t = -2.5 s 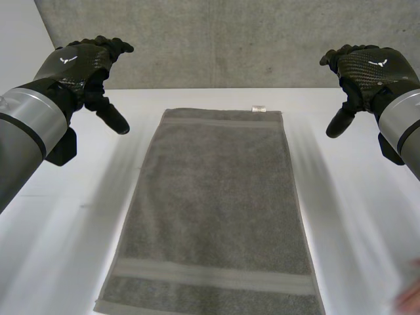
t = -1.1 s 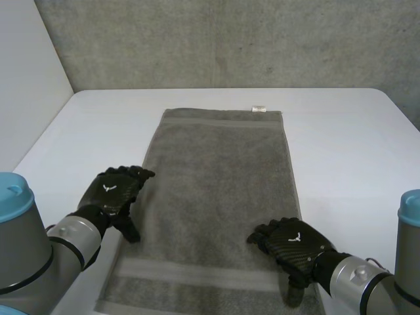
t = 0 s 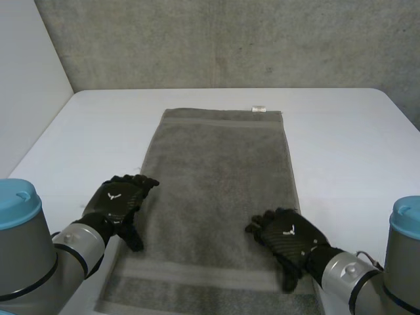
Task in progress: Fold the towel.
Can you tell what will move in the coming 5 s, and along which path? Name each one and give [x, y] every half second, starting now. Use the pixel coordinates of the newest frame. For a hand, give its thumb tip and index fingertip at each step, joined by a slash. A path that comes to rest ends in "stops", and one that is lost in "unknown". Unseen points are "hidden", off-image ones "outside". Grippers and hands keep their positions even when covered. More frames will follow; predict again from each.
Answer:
grey towel: [215, 210] [215, 210] [217, 207] [218, 202] [219, 199] [223, 193] [231, 178] [243, 177] [224, 170] [190, 147] [185, 173]
left hand: [139, 248]/[158, 183] [139, 253]/[159, 187] [142, 262]/[164, 199] [146, 272]/[170, 212] [149, 284]/[175, 230] [148, 267]/[171, 227] [143, 202]/[157, 184] [146, 184]/[155, 173] [133, 135]/[144, 125] [105, 85]/[112, 76] [104, 121]/[101, 73]
right hand: [287, 289]/[247, 230] [300, 310]/[251, 249] [305, 282]/[265, 231] [308, 243]/[282, 203] [310, 222]/[292, 190] [312, 216]/[297, 188] [322, 193]/[310, 175] [341, 171]/[327, 157] [297, 152]/[284, 137] [205, 138]/[195, 121] [194, 193]/[168, 144]

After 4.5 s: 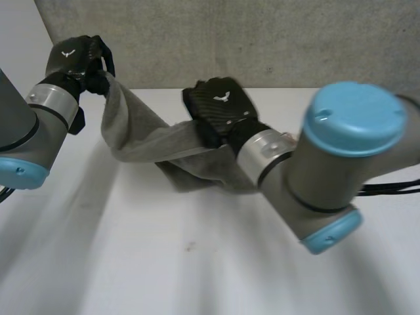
grey towel: [190, 147] [185, 173] [184, 178] [184, 178] [199, 164] [218, 146] [230, 127] [216, 107] [222, 141] [232, 167] [235, 161]
left hand: [105, 85]/[112, 76] [104, 121]/[101, 73] [163, 175]/[168, 114] [206, 211]/[213, 168] [180, 174]/[188, 144] [138, 120]/[148, 100] [107, 78]/[118, 67] [119, 81]/[129, 72] [139, 150]/[150, 137] [140, 182]/[151, 168] [123, 159]/[136, 149]
right hand: [205, 138]/[195, 121] [194, 193]/[168, 144] [268, 179]/[245, 131] [282, 158]/[264, 128] [304, 128]/[287, 106] [333, 94]/[317, 78] [352, 71]/[337, 58] [333, 87]/[321, 75] [333, 142]/[322, 128] [352, 157]/[341, 143] [376, 129]/[365, 116]

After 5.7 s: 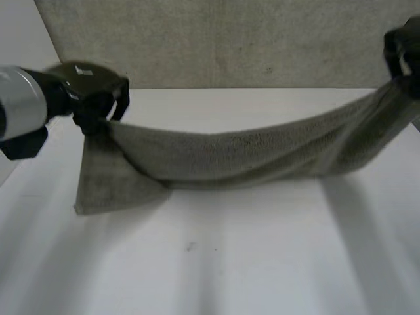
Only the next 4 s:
grey towel: [240, 153] [240, 56] [232, 69] [223, 111] [213, 152] [219, 176] [216, 177] [211, 168] [210, 167]
left hand: [100, 128]/[114, 121] outside outside outside [96, 202]/[104, 188] [71, 201]/[83, 186] [80, 180]/[90, 171] [84, 133]/[92, 126] [82, 133]/[89, 127]
right hand: [409, 90]/[397, 79] outside outside outside [356, 188]/[345, 173] [404, 216]/[373, 174] [347, 226]/[317, 170] [275, 240]/[254, 191] [315, 211]/[307, 199]

